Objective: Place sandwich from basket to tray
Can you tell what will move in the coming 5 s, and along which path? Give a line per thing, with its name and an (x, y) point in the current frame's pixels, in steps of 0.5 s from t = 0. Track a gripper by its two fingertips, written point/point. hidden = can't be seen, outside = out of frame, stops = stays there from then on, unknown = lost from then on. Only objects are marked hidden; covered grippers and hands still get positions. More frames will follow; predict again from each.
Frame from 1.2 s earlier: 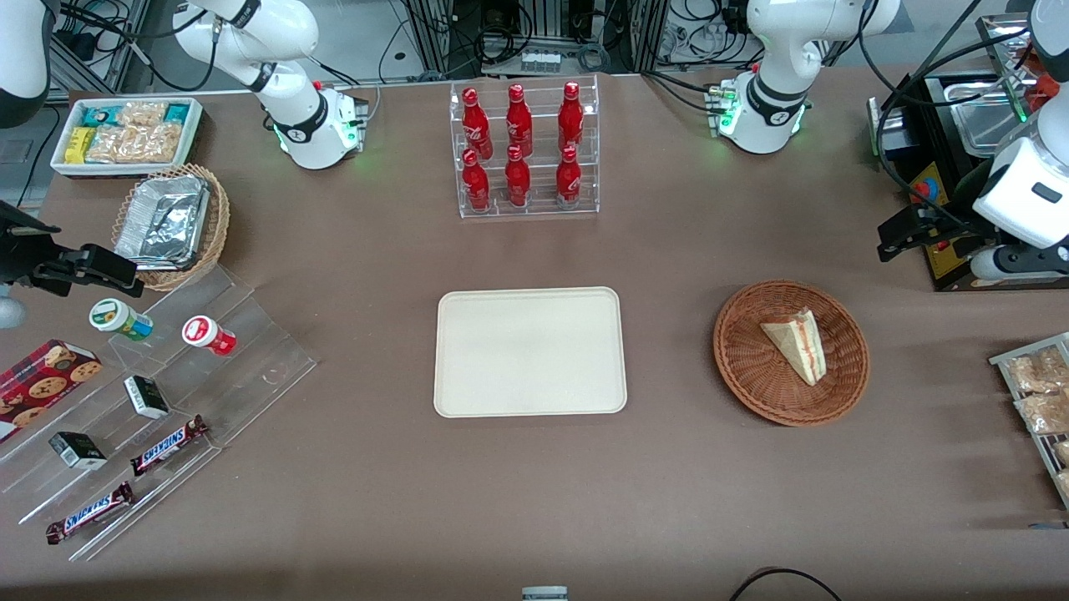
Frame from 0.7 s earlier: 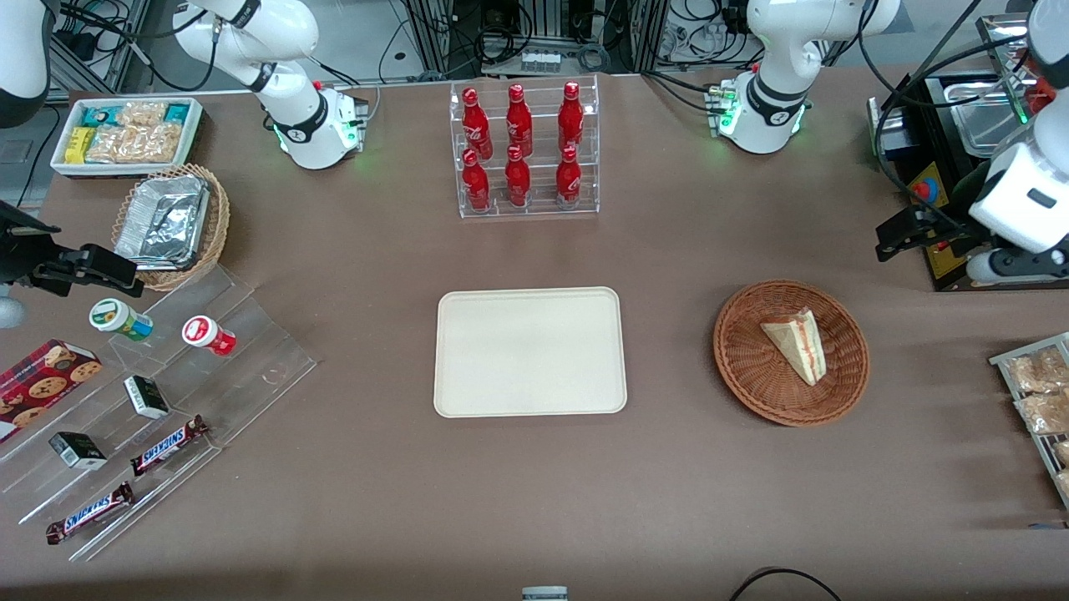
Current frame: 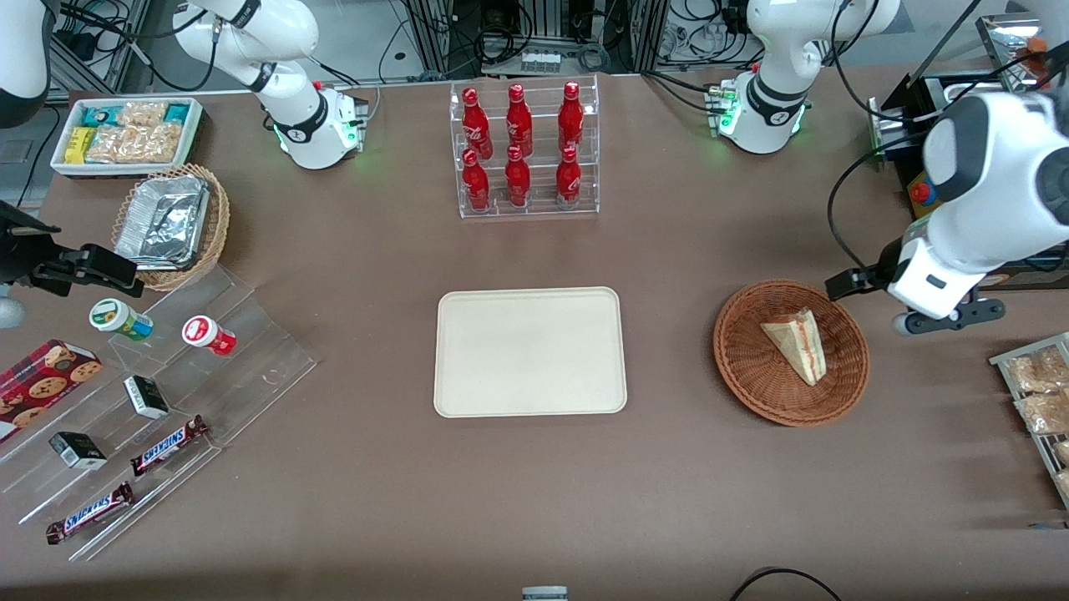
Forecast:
triangular sandwich: (798, 344) (798, 344) (798, 344) (798, 344) (798, 344) (802, 346) (763, 344) (696, 341) (628, 346) (585, 356) (571, 361)
gripper: (833, 296)/(886, 284) (812, 317)/(856, 298) (799, 332)/(836, 308) (789, 334)/(825, 310) (788, 336)/(809, 321) (797, 335)/(807, 328) (770, 327)/(777, 324) (696, 313)/(704, 311) (626, 316)/(634, 316) (577, 330)/(584, 330) (577, 345)/(585, 344)

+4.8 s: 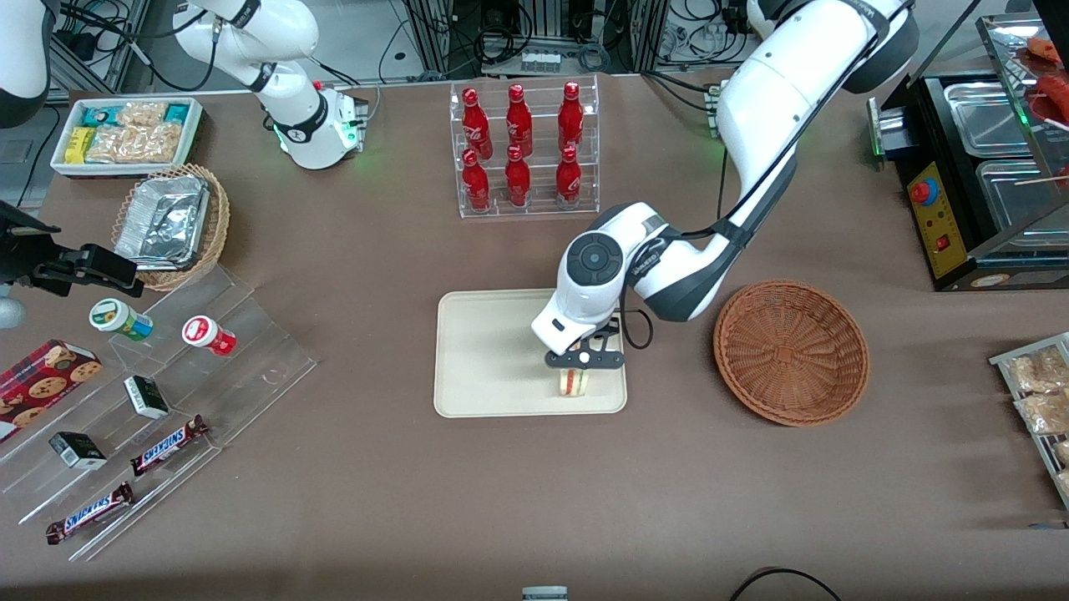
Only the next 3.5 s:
gripper: (575, 340)/(583, 340) (573, 344)/(580, 344) (567, 343)/(582, 343) (550, 354)/(595, 352) (596, 400)/(645, 392) (693, 415)/(747, 405) (779, 384)/(840, 378) (833, 317)/(900, 310)

